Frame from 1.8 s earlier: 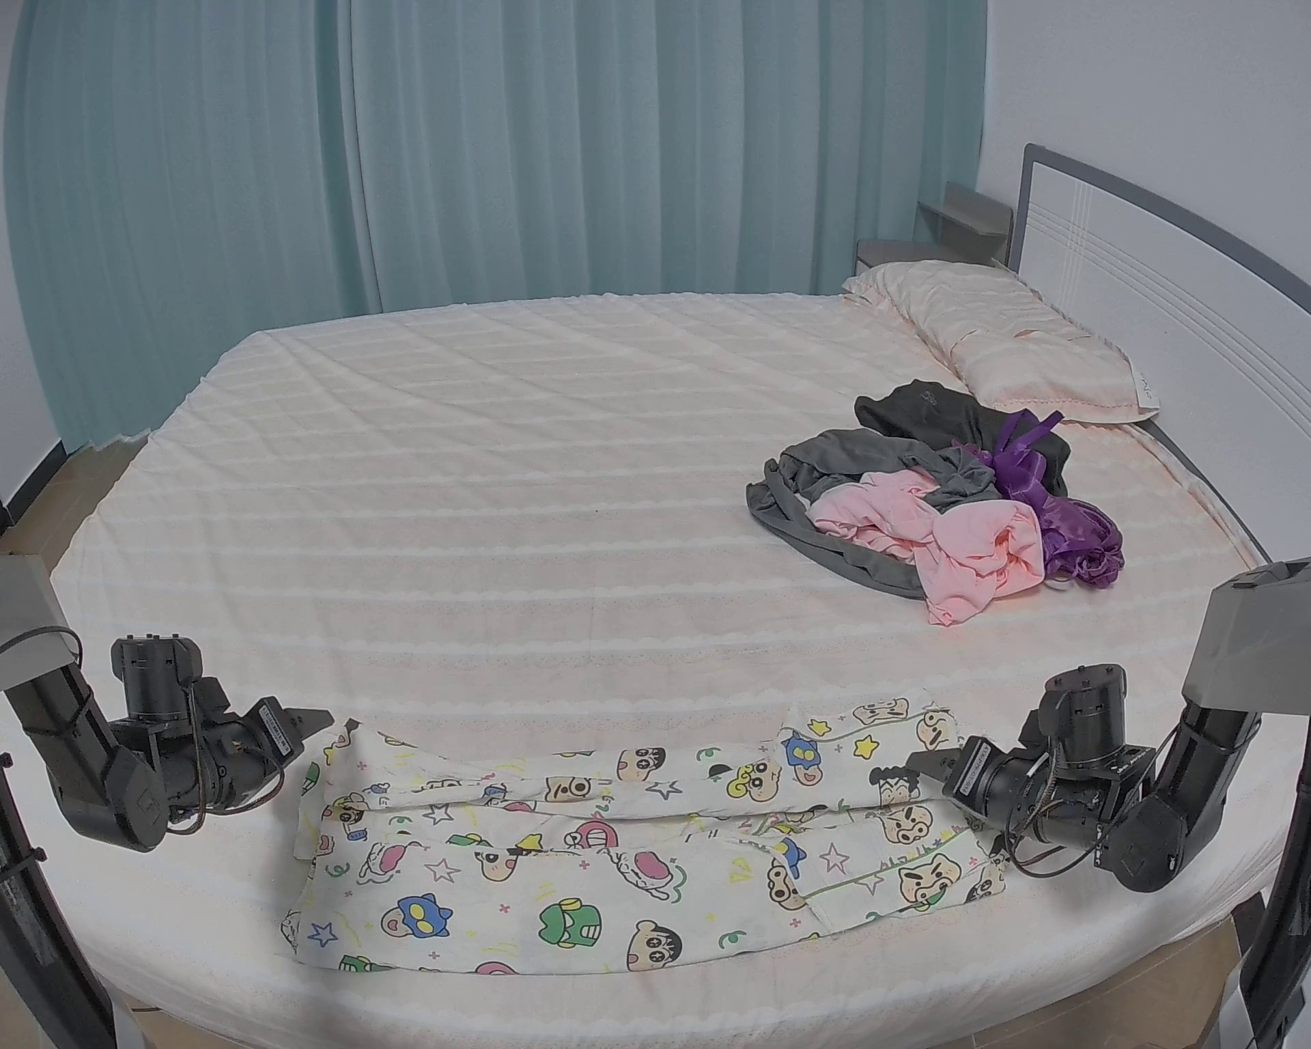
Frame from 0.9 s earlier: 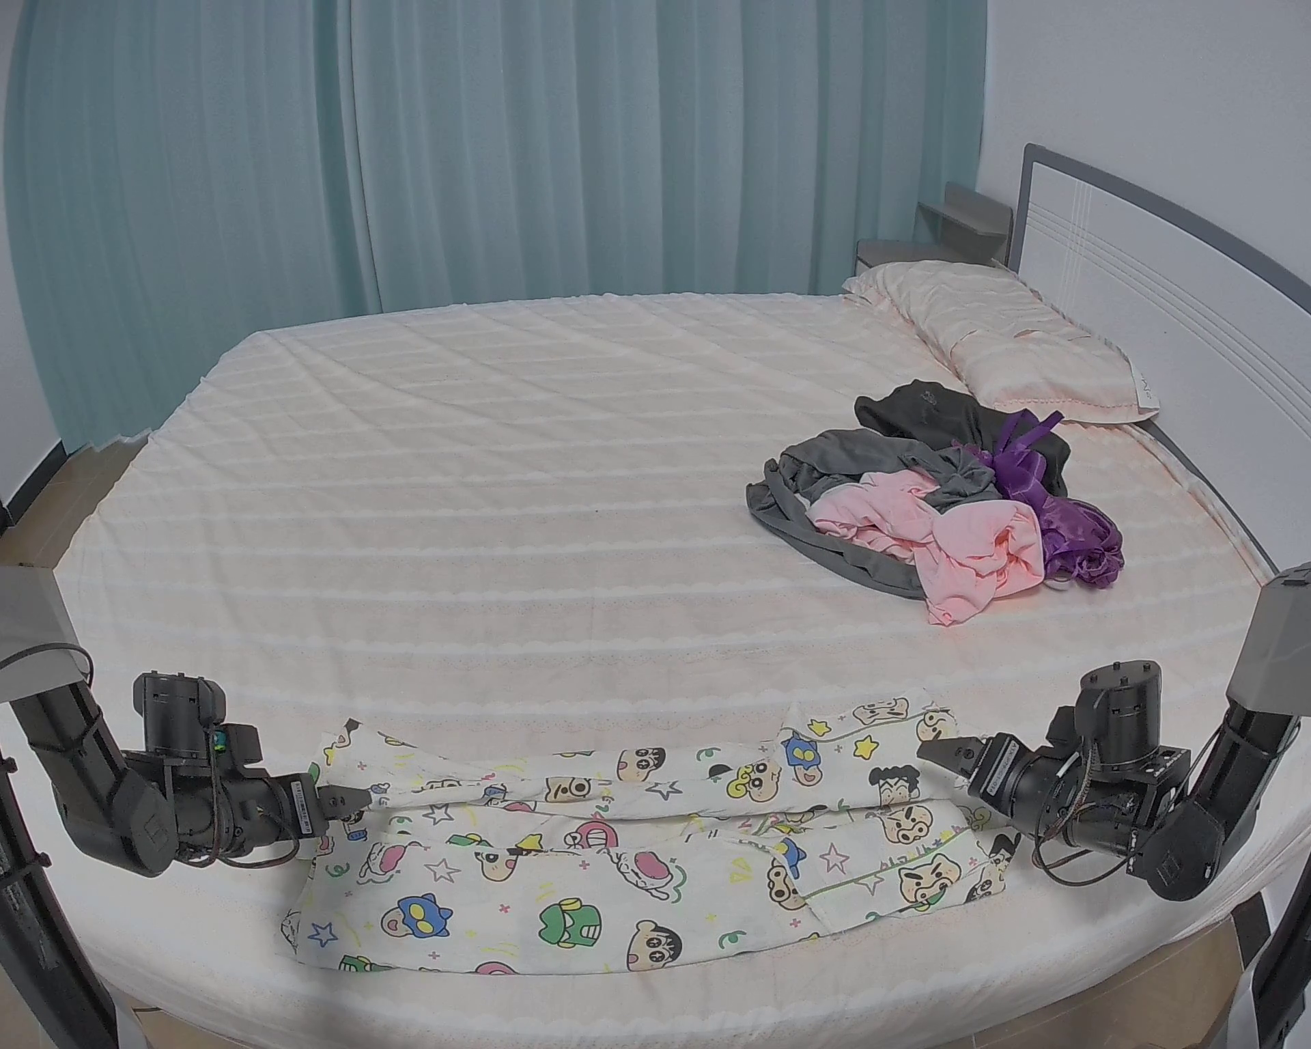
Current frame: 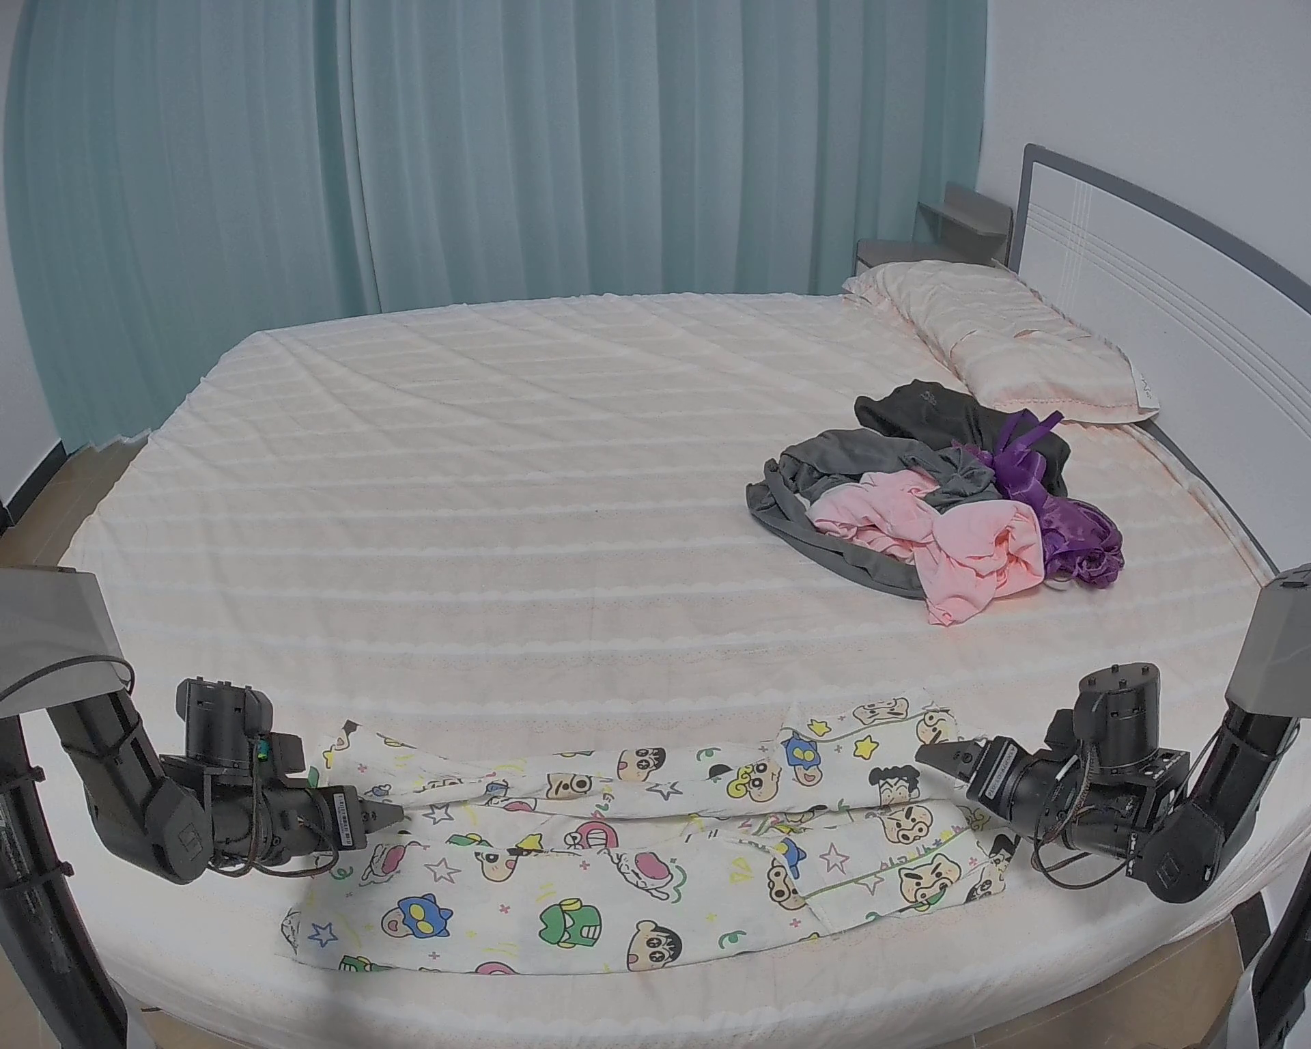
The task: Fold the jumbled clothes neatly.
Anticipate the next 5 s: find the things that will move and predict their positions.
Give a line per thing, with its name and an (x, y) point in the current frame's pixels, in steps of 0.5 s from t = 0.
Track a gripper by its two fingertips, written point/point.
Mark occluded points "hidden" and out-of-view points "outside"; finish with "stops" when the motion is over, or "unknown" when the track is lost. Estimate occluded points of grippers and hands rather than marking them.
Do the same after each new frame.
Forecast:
robot's left gripper: (344, 818)/(400, 813) (358, 820)/(363, 820) (316, 810)/(321, 810) (307, 819)/(315, 818) (243, 795)/(314, 775) (299, 768)/(362, 707) (374, 805)/(429, 727) (387, 790)/(405, 764) (370, 805)/(374, 801) (378, 861)/(385, 855) (318, 891)/(394, 830)

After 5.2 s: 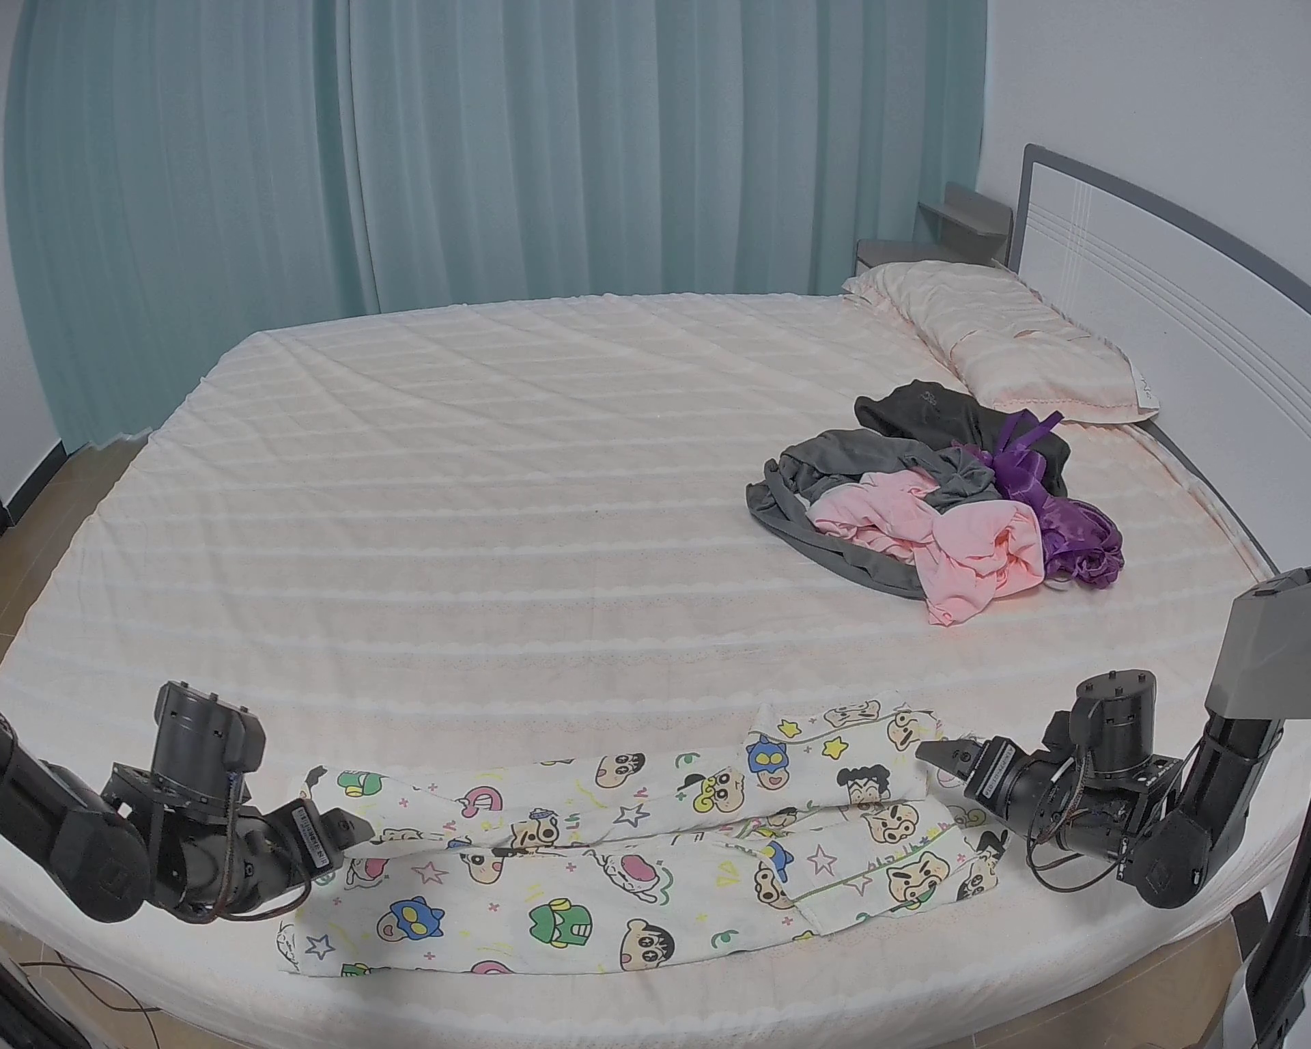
white cartoon-print garment: (627, 852) (627, 852) (627, 852) (627, 852) (625, 849) (617, 848) (587, 846) (571, 842) (579, 838) (611, 830) (674, 817)
robot's left gripper: (281, 874)/(367, 834) (232, 859)/(318, 855) (272, 848)/(351, 837) (323, 848)/(359, 841) (325, 832)/(331, 831) (281, 824)/(287, 822) (249, 810)/(255, 808) (177, 787)/(181, 784) (214, 740)/(219, 737) (434, 698)/(443, 694) (722, 641)/(733, 637)
robot's right gripper: (923, 749)/(981, 792) (922, 750)/(980, 794) (919, 753)/(978, 796) (918, 750)/(977, 793) (930, 738)/(987, 783) (942, 724)/(997, 771) stops

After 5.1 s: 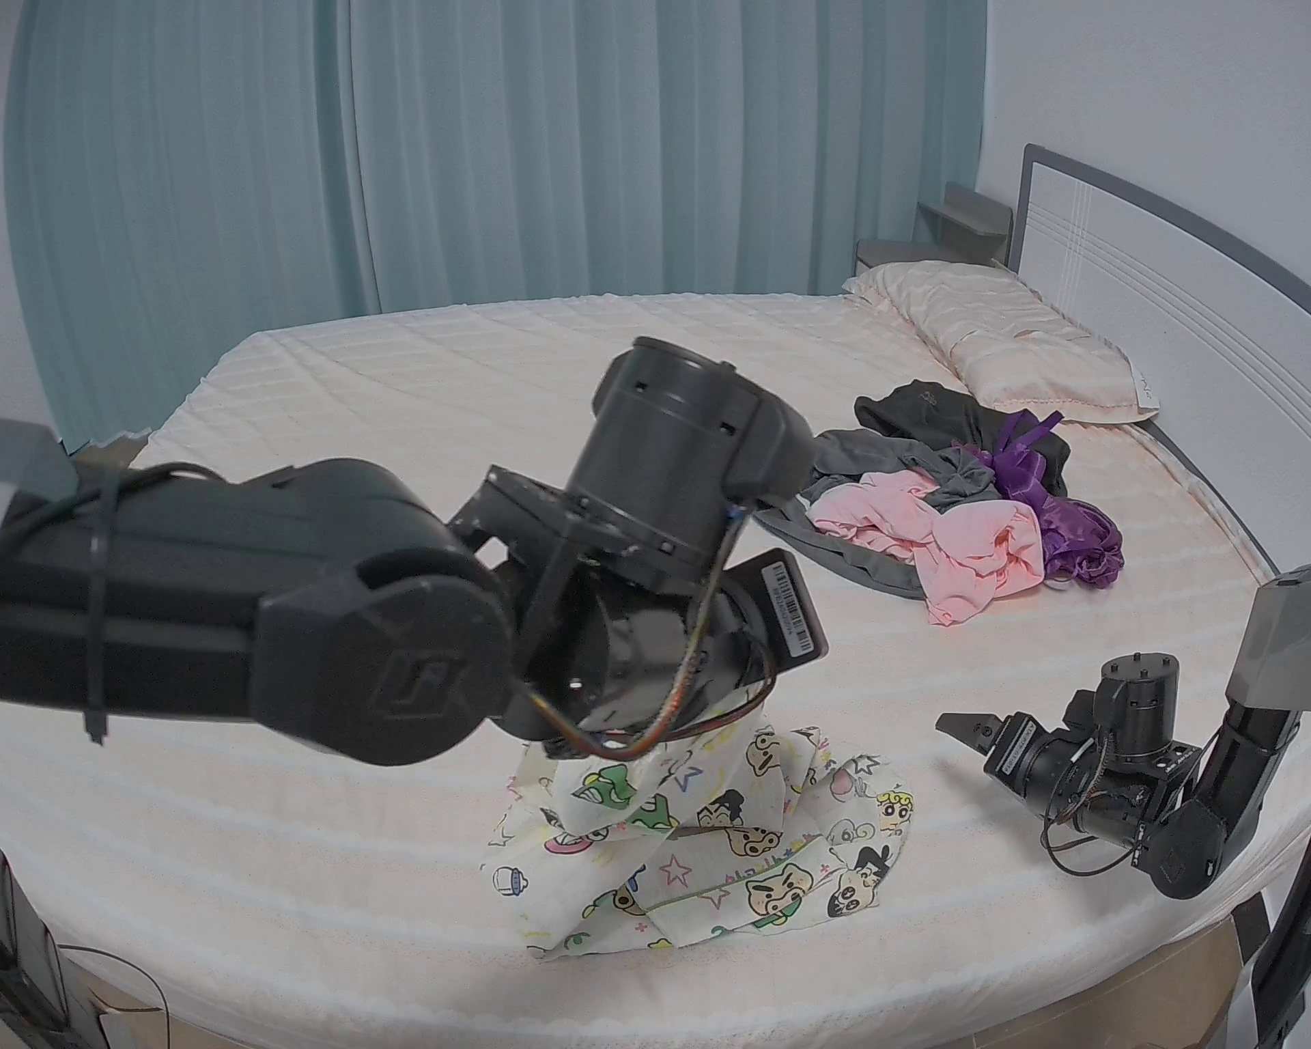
white cartoon-print garment: (688, 813) (699, 834) (697, 839) (696, 840) (701, 840) (721, 843) (742, 846) (758, 848) stops
robot's left gripper: (753, 642)/(764, 637) (739, 648)/(882, 589) (632, 696)/(772, 627) (429, 859)/(537, 791) (403, 880)/(482, 794) (397, 909)/(472, 829) (396, 916)/(472, 836) (396, 916)/(472, 837) (397, 918)/(473, 839) (399, 922)/(475, 845) (401, 927)/(478, 851)
robot's right gripper: (943, 721)/(997, 768) (942, 721)/(996, 768) (942, 717)/(997, 764) (918, 713)/(975, 758) (846, 733)/(911, 769) (776, 798)/(851, 820) (774, 817)/(848, 845) (836, 786)/(839, 788) (881, 687)/(884, 690) (851, 674)/(899, 725) (802, 758)/(845, 788)

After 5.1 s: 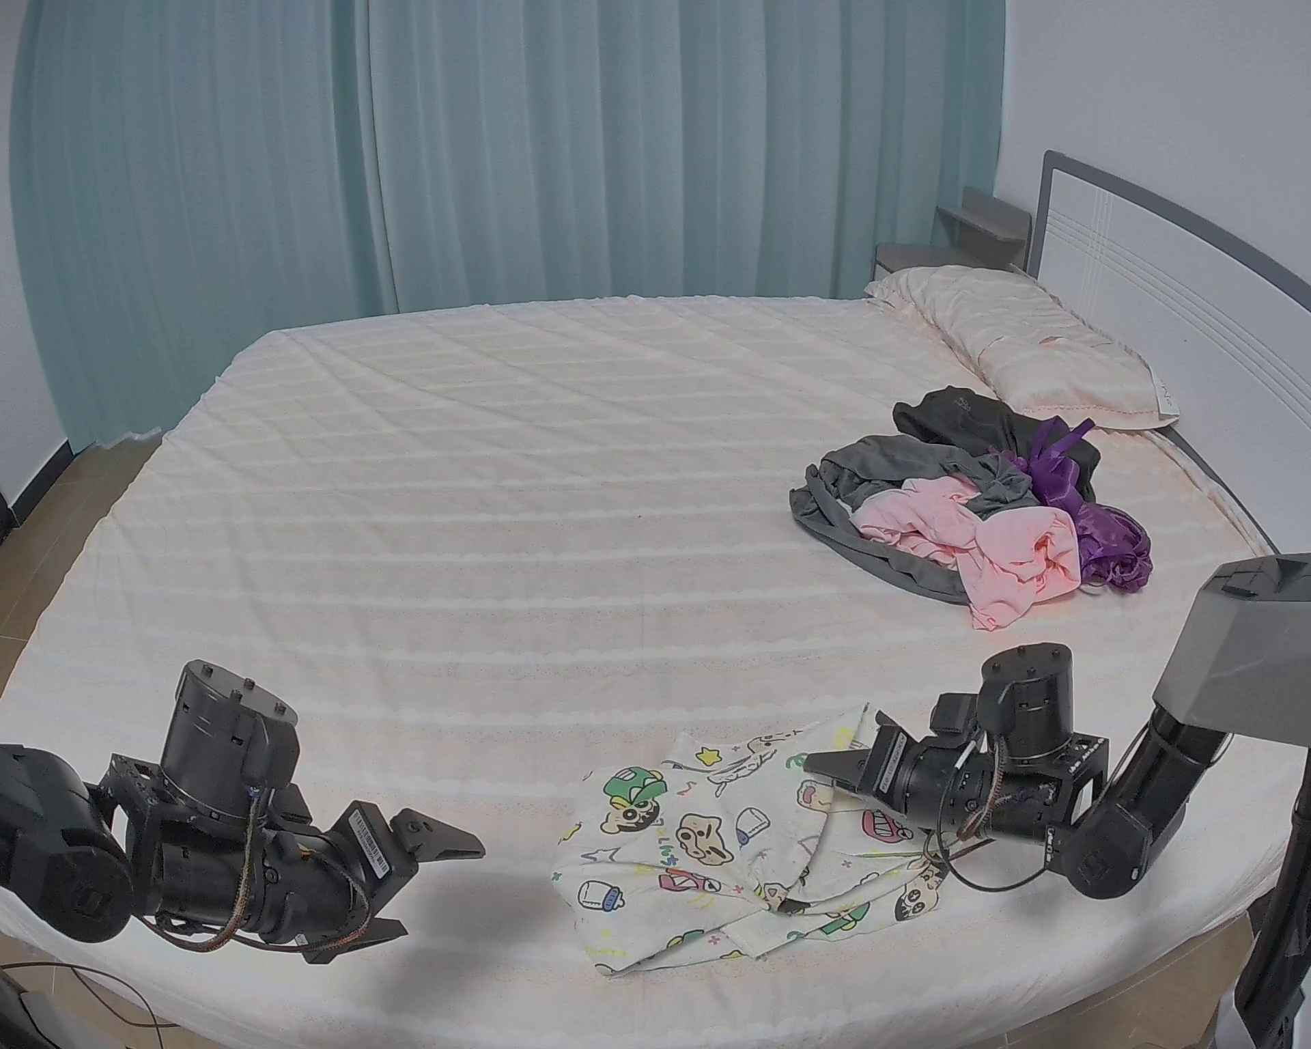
robot's right gripper: (812, 759)/(831, 773) (847, 687)/(850, 690) (849, 640)/(898, 696) (856, 806)/(917, 792) (818, 878)/(876, 836) (867, 853)/(870, 851) (918, 839)/(921, 839) (908, 824)/(958, 836) (851, 724)/(898, 754) (797, 746)/(839, 766) (845, 726)/(848, 728)

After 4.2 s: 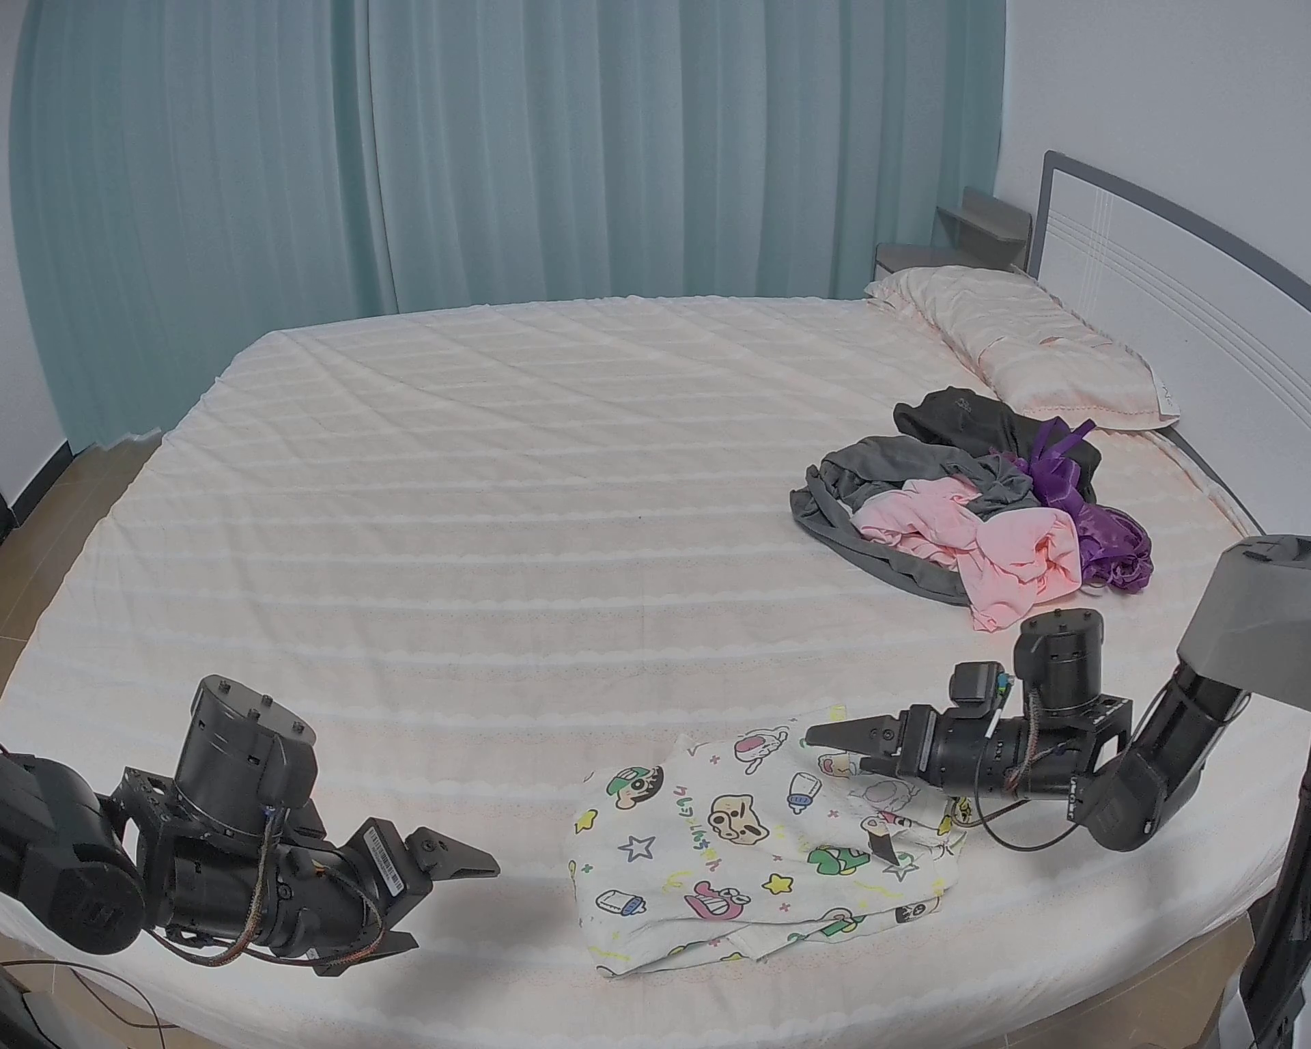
robot's right gripper: (810, 733)/(863, 761) (822, 748)/(828, 751) (858, 703)/(861, 704) (857, 685)/(872, 696) (870, 713)/(924, 745) (871, 808)/(932, 813) (846, 810)/(907, 819) (876, 836)/(937, 842) (852, 825)/(914, 832) (845, 807)/(907, 820) (816, 793)/(879, 812)

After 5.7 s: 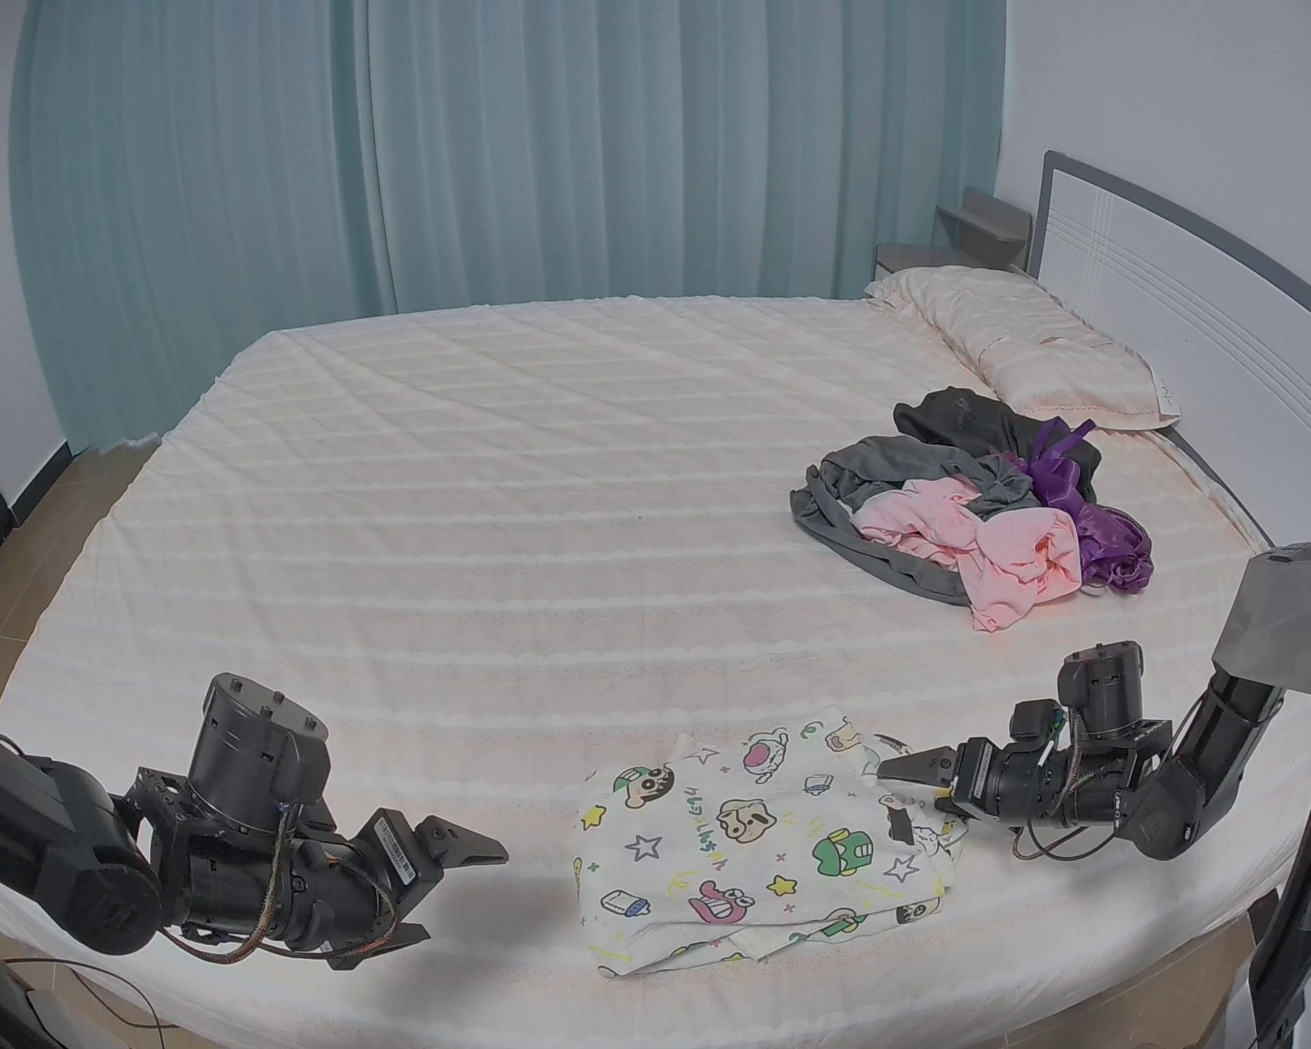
robot's right gripper: (883, 768)/(939, 802) (906, 842)/(965, 862) (895, 869)/(959, 882) (878, 867)/(945, 874) (920, 880)/(923, 880) (938, 904)/(943, 904) (917, 875)/(981, 880) (851, 706)/(917, 731) (801, 718)/(869, 743) (849, 731)/(853, 732) (877, 703)/(880, 705)

